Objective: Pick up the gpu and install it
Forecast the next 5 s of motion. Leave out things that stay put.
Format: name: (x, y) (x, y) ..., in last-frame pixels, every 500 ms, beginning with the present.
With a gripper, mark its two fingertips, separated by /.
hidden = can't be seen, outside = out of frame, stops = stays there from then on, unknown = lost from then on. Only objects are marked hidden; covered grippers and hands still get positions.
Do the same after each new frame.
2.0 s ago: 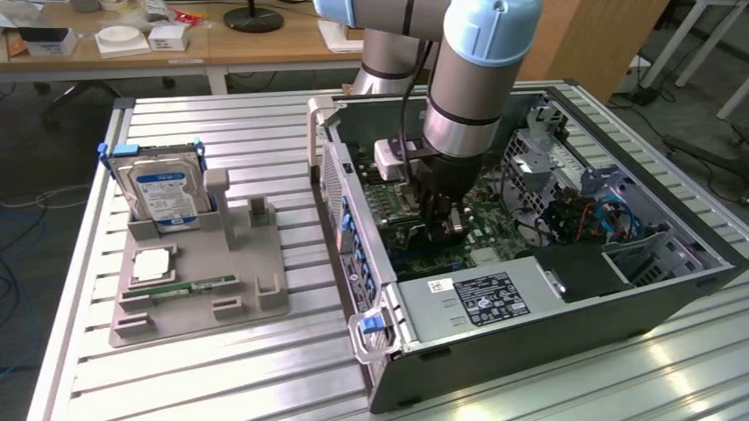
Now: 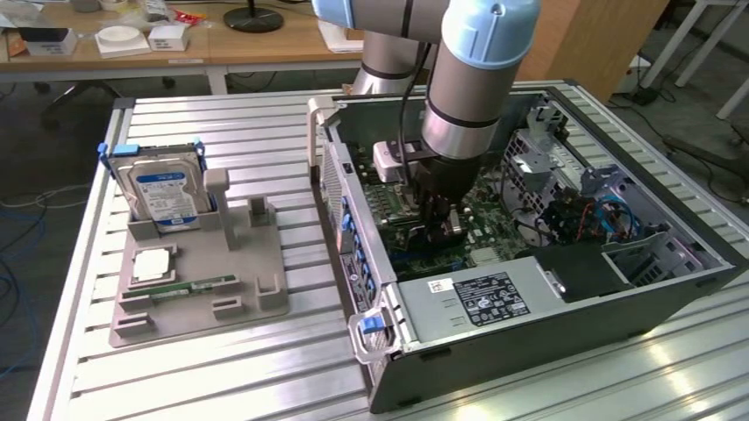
gripper: (422, 238)/(426, 247) (421, 239)/(425, 248) (421, 239)/(425, 248) (421, 239)/(425, 248) (421, 239)/(425, 249) (419, 237)/(425, 250) (419, 237)/(425, 250) (420, 235)/(426, 248) (422, 229)/(427, 243) (424, 223)/(429, 236) (426, 217)/(431, 230)

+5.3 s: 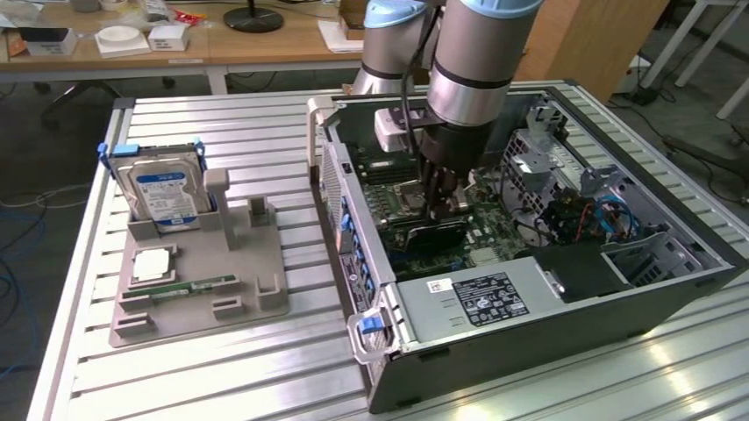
gripper: (426, 218)/(431, 229) (429, 223)/(429, 224) (429, 223)/(429, 224) (429, 223)/(429, 224) (429, 223)/(429, 224) (437, 222)/(438, 222) (445, 221)/(445, 221) stops

